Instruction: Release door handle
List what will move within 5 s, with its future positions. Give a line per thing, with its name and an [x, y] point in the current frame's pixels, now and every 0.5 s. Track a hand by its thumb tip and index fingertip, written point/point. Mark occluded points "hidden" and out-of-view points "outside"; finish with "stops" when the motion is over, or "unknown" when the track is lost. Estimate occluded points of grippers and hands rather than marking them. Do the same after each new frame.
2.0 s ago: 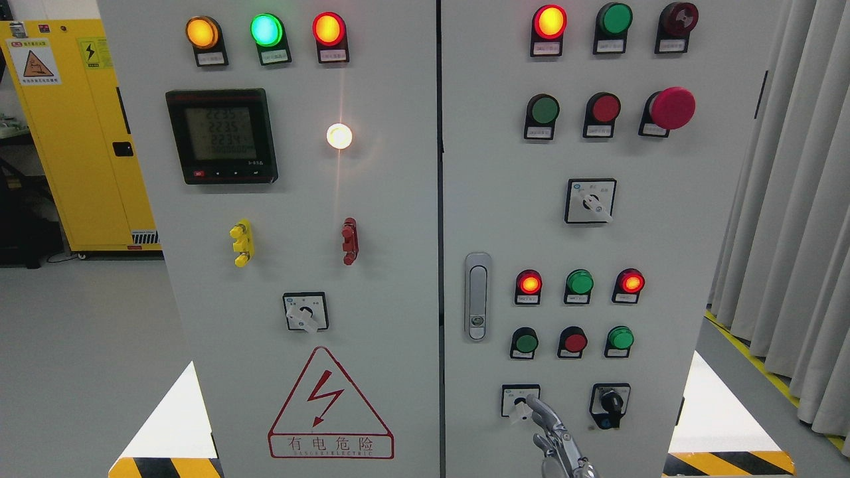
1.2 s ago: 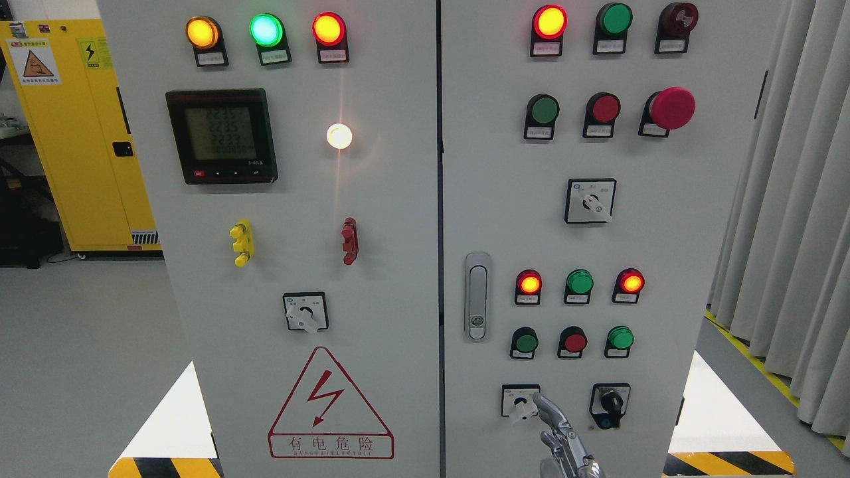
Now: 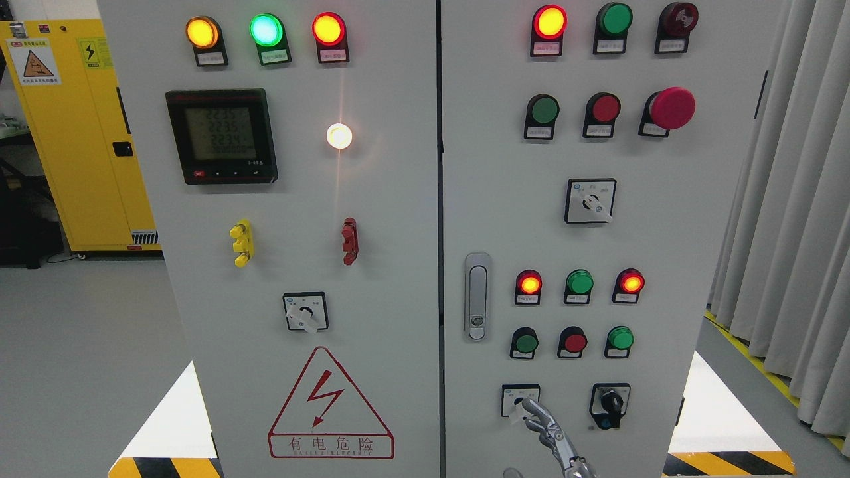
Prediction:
robot hand: [509, 470]/[522, 400] [492, 451]/[524, 377] [471, 424]/[503, 349] [460, 409]/[489, 334] [457, 402]/[482, 327] [453, 394]/[476, 319] stops

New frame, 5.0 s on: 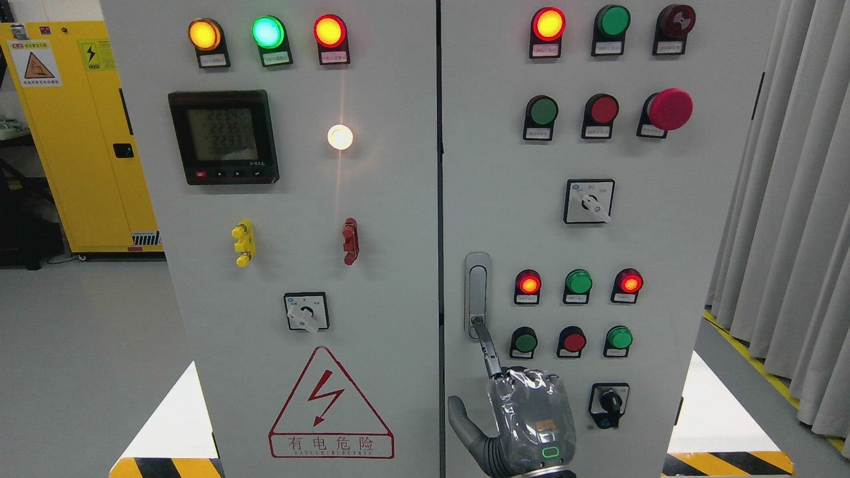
robot hand: [453, 397]/[475, 319] [453, 398]/[475, 319] [453, 401]/[477, 324] [453, 401]/[477, 325] [454, 402]/[477, 327] [454, 401]/[477, 327] [456, 396]/[477, 321] [464, 405]/[478, 363] [466, 406]/[482, 387] [460, 397]/[494, 381] [455, 378]/[500, 365]

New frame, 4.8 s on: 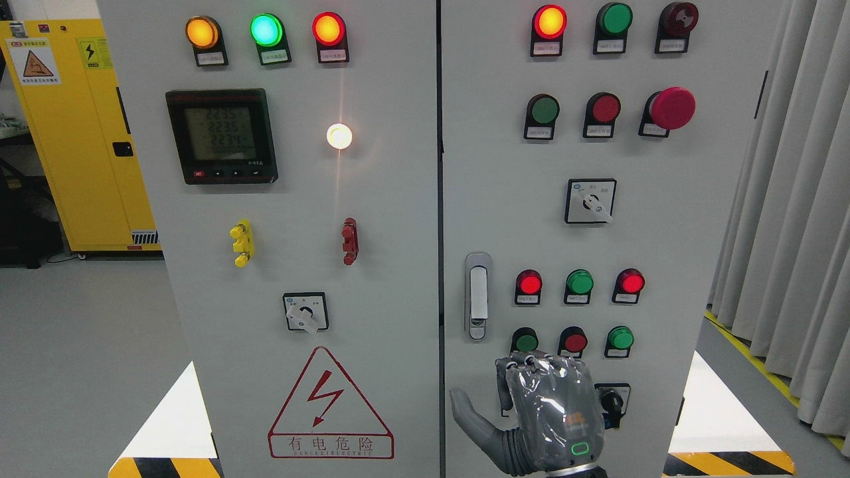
robot hand: [456, 390]/[501, 377] [454, 358]/[498, 345] [453, 325]/[495, 313] [456, 314]/[492, 305] [459, 311]/[491, 304] [462, 309]/[491, 304] [467, 307]/[495, 305] [470, 307]/[496, 305] stops

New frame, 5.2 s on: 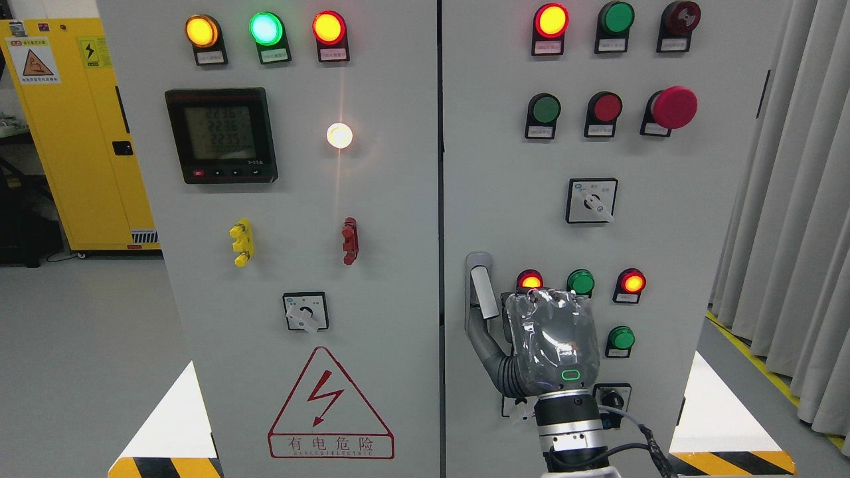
robot hand: [474, 308]/[503, 308] [476, 307]/[507, 308] [478, 308]/[509, 306] [479, 307]/[510, 305] [479, 307]/[512, 305] [479, 307]/[513, 305] [479, 307]/[514, 305] [480, 308]/[516, 305] [482, 307]/[517, 304] [487, 305]/[519, 303] [491, 303]/[521, 301]

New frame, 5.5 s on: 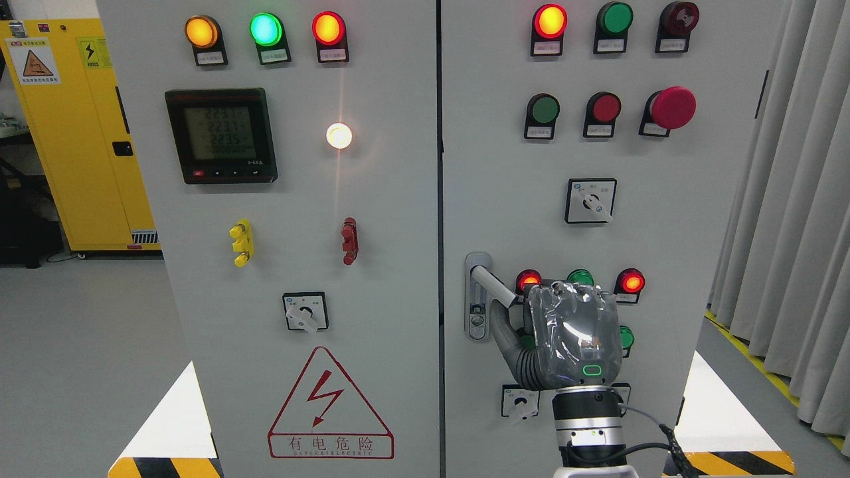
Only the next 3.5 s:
robot hand: [495, 301]/[522, 300] [498, 297]/[523, 297] [501, 293]/[525, 292] [503, 290]/[527, 287] [507, 296]/[532, 296] [522, 328]/[546, 331] [544, 348]/[562, 321] [558, 360]/[572, 315]

